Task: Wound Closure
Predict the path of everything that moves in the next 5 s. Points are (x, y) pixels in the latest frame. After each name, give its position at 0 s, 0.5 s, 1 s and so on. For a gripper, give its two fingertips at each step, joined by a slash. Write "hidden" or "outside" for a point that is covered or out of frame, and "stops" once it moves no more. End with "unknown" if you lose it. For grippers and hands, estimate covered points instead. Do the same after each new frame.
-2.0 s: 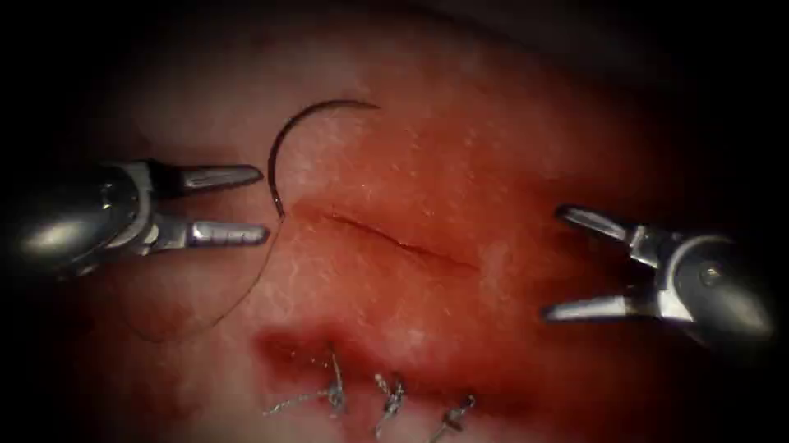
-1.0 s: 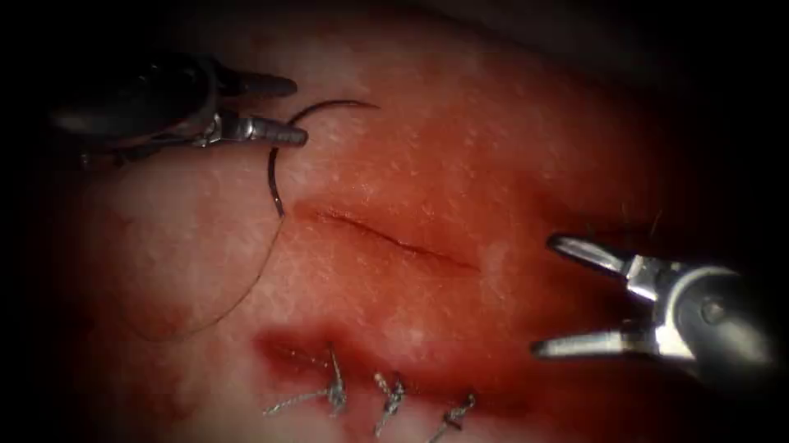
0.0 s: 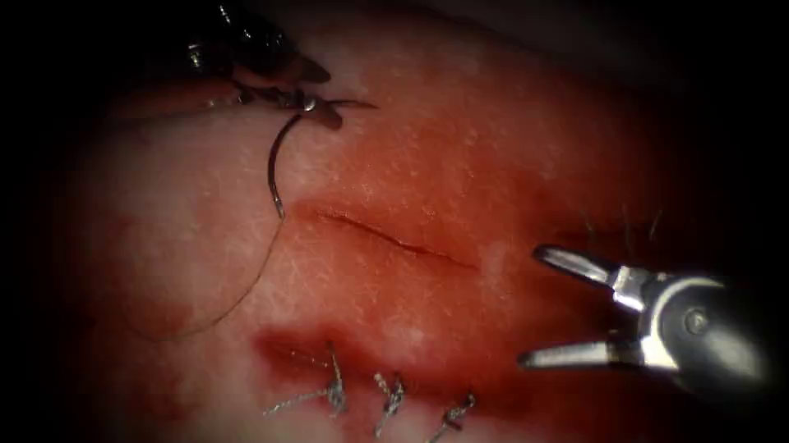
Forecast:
curved suture needle: (296, 141) (296, 141) (293, 138) (292, 107) (341, 88) (370, 120) (381, 135) (392, 143) (402, 146) (449, 149) (481, 155)
thin beige suture thread: (212, 314) (212, 314) (205, 298) (196, 239) (250, 271) (296, 363) (325, 379) (348, 380) (379, 393) (430, 400) (438, 380)
left gripper: (329, 78)/(341, 124) (328, 78)/(339, 123) (333, 87)/(341, 126) (341, 70)/(343, 85) (387, 32)/(390, 47) (406, 46)/(412, 64) (414, 56)/(423, 78) (423, 61)/(433, 86) (415, 39)/(437, 81) (364, 15)/(381, 44) (371, 35)/(391, 80)
right gripper: (534, 252)/(518, 361) (528, 256)/(510, 363) (526, 257)/(510, 364) (524, 258)/(507, 366) (516, 251)/(488, 346) (492, 211)/(443, 263) (416, 211)/(355, 254) (386, 206)/(343, 232) (399, 201)/(372, 220) (471, 182)/(455, 204) (534, 148)/(525, 176)

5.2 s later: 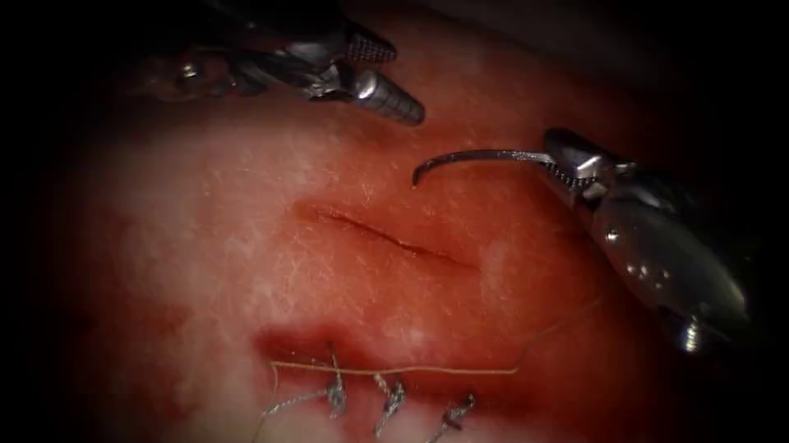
curved suture needle: (483, 159) (432, 187) (419, 188) (419, 186) (438, 174) (418, 153) (390, 140) (409, 154) (423, 162) (422, 170) (441, 172)
thin beige suture thread: (425, 367) (407, 362) (403, 362) (411, 359) (448, 342) (462, 321) (459, 295) (462, 289) (466, 290) stops
left gripper: (396, 53)/(423, 119) (406, 110)/(433, 169) (394, 172)/(418, 234) (399, 199)/(412, 223) (407, 196)/(416, 212) (400, 177)/(408, 190) (393, 161)/(398, 172) (422, 162)/(433, 176) (437, 168)/(449, 181) (440, 172)/(452, 186) (449, 155)/(476, 182)
right gripper: (547, 133)/(541, 164) (512, 140)/(509, 175) (502, 143)/(503, 176) (505, 131)/(507, 178) (539, 91)/(539, 192) (561, 124)/(544, 222) (546, 171)/(507, 246) (515, 134)/(467, 204) (476, 92)/(425, 154) (440, 90)/(413, 121) (452, 96)/(434, 118)

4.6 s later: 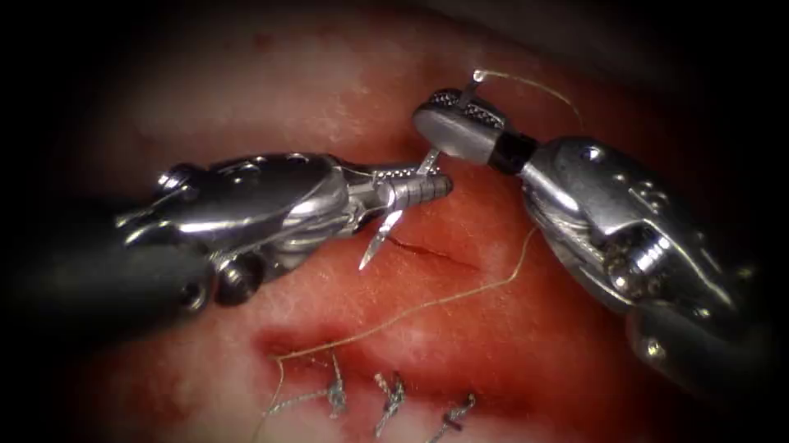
curved suture needle: (420, 171) (446, 172) (494, 208) (475, 178) (455, 149) (429, 143) (432, 149) (421, 175) (410, 201) (396, 227) (391, 237)
thin beige suture thread: (465, 293) (470, 293) (430, 309) (420, 292) (411, 274) (411, 268) (408, 268) (412, 279) (416, 290) (409, 299) (405, 301)
left gripper: (440, 171)/(451, 186) (451, 151)/(482, 181) (343, 164)/(359, 230) (375, 215)/(387, 277) (408, 266)/(415, 325) (397, 265)/(404, 322) (394, 267)/(402, 326) (393, 268)/(399, 327) (391, 268)/(396, 327) (387, 270)/(393, 327) (384, 272)/(390, 328)
right gripper: (433, 95)/(414, 116) (457, 96)/(439, 118) (499, 134)/(487, 160) (476, 113)/(465, 137) (454, 91)/(444, 114) (429, 87)/(418, 108) (430, 101)/(419, 122) (420, 128)/(409, 149) (410, 155)/(398, 176) (396, 183)/(384, 205) (389, 191)/(377, 214)

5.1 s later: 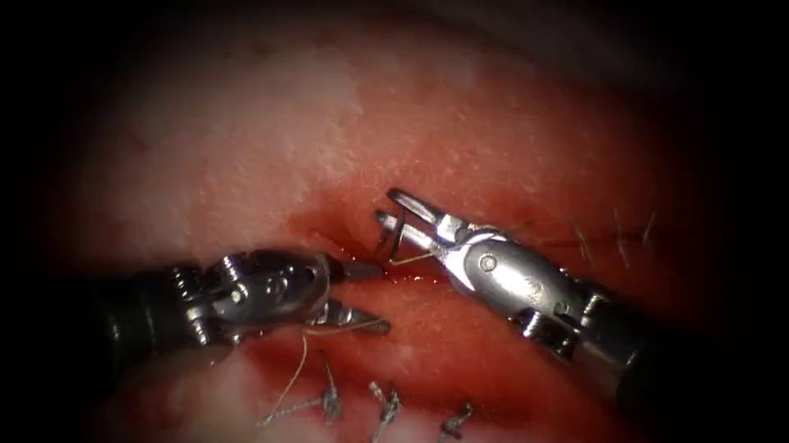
curved suture needle: (391, 237) (394, 236) (381, 251) (380, 251) (376, 256) (374, 271) (376, 265) (393, 236) (405, 219) (415, 212) (425, 204)
thin beige suture thread: (404, 302) (404, 302) (399, 311) (399, 311) (396, 314) (401, 317) (401, 315) (430, 304) (444, 296) (449, 290) (454, 285)
right gripper: (388, 192)/(376, 215) (394, 193)/(382, 215) (376, 207)/(365, 231) (375, 207)/(364, 231) (370, 213)/(357, 239) (375, 239)/(366, 261) (374, 233)/(366, 255) (386, 199)/(378, 221) (395, 180)/(388, 203) (403, 170)/(396, 194) (410, 160)/(404, 184)

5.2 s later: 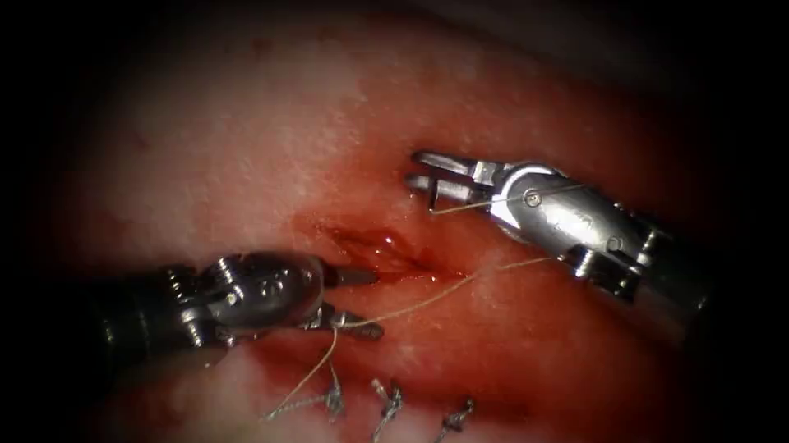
curved suture needle: (429, 201) (418, 188) (406, 176) (403, 169) (409, 175) (404, 205) (399, 226) (402, 223) (411, 217) (411, 215) (397, 246)
thin beige suture thread: (456, 283) (440, 249) (423, 216) (413, 195) (410, 197) (396, 217) (391, 227) (388, 215) (402, 231) (411, 239) (411, 250)
left gripper: (378, 278)/(383, 333) (380, 280)/(385, 335) (381, 281)/(387, 336) (382, 283)/(388, 338) (382, 284)/(386, 338) (379, 284)/(384, 338) (377, 284)/(381, 339) (377, 285)/(382, 340) (417, 329)/(423, 391) (461, 372)/(469, 436) (439, 377)/(446, 441)
right gripper: (413, 156)/(407, 181) (402, 141)/(396, 163) (390, 126)/(386, 145) (388, 116)/(384, 133) (396, 123)/(393, 138) (392, 162)/(387, 177) (382, 184)/(375, 203) (372, 137)/(357, 190) (391, 132)/(382, 160) (393, 132)/(388, 148) (382, 172)/(375, 191)

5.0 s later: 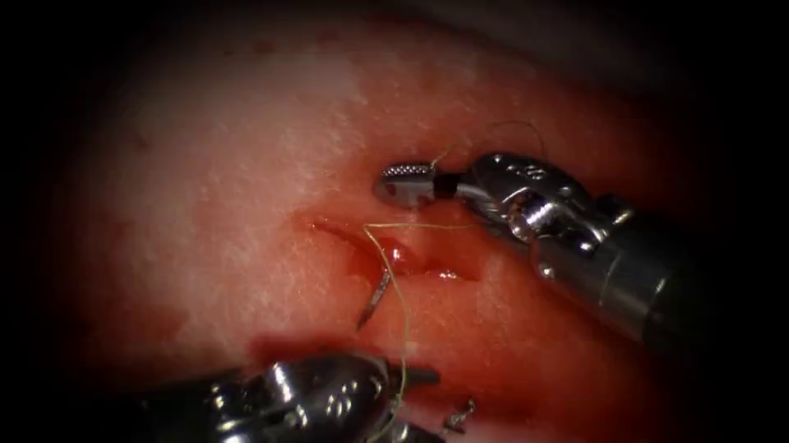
curved suture needle: (397, 246) (382, 269) (397, 248) (406, 234) (406, 234) (404, 236) (399, 239) (387, 244) (361, 271) (383, 283) (372, 193)
thin beige suture thread: (411, 250) (406, 257) (409, 247) (415, 235) (415, 235) (413, 236) (410, 237) (407, 237) (408, 238) (451, 259) (604, 300)
left gripper: (439, 377)/(446, 441) (312, 405)/(308, 441) (288, 254)/(288, 321) (333, 256)/(321, 307) (373, 285)/(358, 319) (389, 285)/(373, 317) (404, 279)/(387, 309) (395, 284)/(381, 309) (363, 322)/(355, 341) (373, 331)/(366, 358) (348, 246)/(341, 283)
right gripper: (382, 172)/(375, 191) (361, 192)/(348, 237) (379, 160)/(367, 207) (404, 141)/(394, 186) (404, 139)/(394, 185) (400, 142)/(390, 187) (395, 145)/(385, 190) (397, 145)/(387, 190) (403, 145)/(395, 194) (420, 142)/(412, 195) (514, 100)/(514, 164)

